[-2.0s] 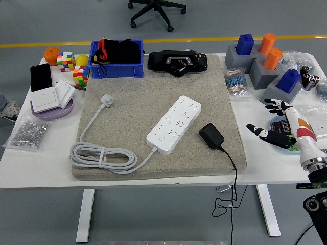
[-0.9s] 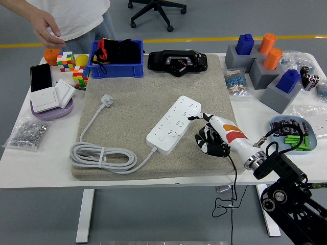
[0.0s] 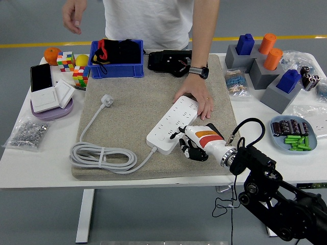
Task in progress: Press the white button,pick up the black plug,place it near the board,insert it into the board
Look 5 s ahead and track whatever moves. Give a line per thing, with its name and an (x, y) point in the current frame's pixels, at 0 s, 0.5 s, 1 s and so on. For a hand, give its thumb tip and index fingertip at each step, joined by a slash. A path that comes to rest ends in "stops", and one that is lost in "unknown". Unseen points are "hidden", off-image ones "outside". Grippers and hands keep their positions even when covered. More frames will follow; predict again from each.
right robot hand: (181, 139)/(171, 138) (169, 138)/(159, 138) (173, 135)/(163, 135) (170, 134)/(160, 134) (170, 137)/(160, 137) (171, 138)/(160, 138) (170, 125)/(159, 125) (181, 111)/(170, 107) (190, 121)/(198, 96) (203, 133)/(216, 102) (206, 143)/(220, 115)
human hand on the left: (77, 25)/(80, 33) (87, 19)/(88, 27) (92, 18)/(92, 26) (93, 20)/(93, 28) (92, 21)/(92, 28) (92, 21)/(92, 28) (96, 24)/(96, 31) (96, 29)/(97, 34) stops

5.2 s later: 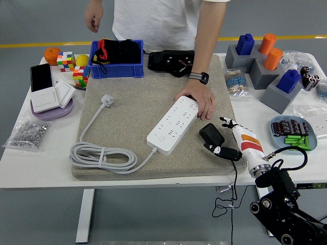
black plug adapter: (212, 136) (212, 136) (212, 136) (212, 135) (210, 133) (209, 126) (205, 120) (199, 121) stops
white power strip: (174, 125) (174, 125) (174, 125) (174, 125) (176, 127) (179, 131) stops
right robot hand: (204, 145)/(220, 118) (201, 144)/(215, 120) (202, 144)/(212, 124) (205, 146)/(214, 126) (205, 144)/(212, 124) (204, 137)/(211, 117) (200, 130)/(208, 111) (195, 131)/(202, 112) stops
human hand on the right: (174, 101)/(199, 115) (174, 101)/(199, 115) (174, 101)/(199, 115) (174, 101)/(199, 115) (177, 103)/(202, 117) (179, 106)/(206, 119) (181, 107)/(207, 120) stops

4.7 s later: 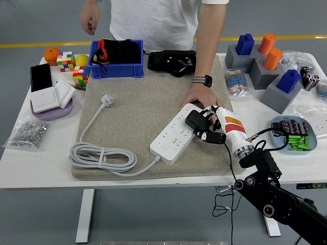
right robot hand: (194, 132)/(200, 113) (194, 133)/(200, 113) (191, 134)/(197, 110) (188, 133)/(196, 106) (187, 132)/(193, 103) (184, 141)/(190, 110) (181, 146)/(190, 116) (176, 145)/(183, 114) (171, 145)/(176, 115) (171, 142)/(176, 111) (182, 127)/(190, 95)

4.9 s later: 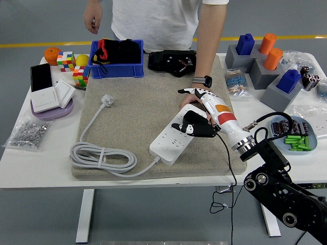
right robot hand: (172, 125)/(178, 91) (224, 134)/(236, 108) (246, 141)/(256, 122) (256, 134)/(267, 117) (260, 133)/(271, 116) (264, 132)/(275, 115) (264, 133)/(276, 116) (266, 131)/(277, 114) (271, 127)/(282, 112) (277, 130)/(285, 114) (282, 129)/(289, 111)
left robot hand: outside outside outside (37, 242)/(19, 242) (37, 241)/(20, 240) (35, 239)/(18, 238) (31, 242)/(15, 241) (29, 244)/(14, 244) (31, 244)/(16, 244) (33, 244)/(17, 244) outside
human hand on the left: (97, 30)/(97, 34) (93, 17)/(92, 19) (104, 10)/(108, 14) outside outside outside outside outside outside outside outside

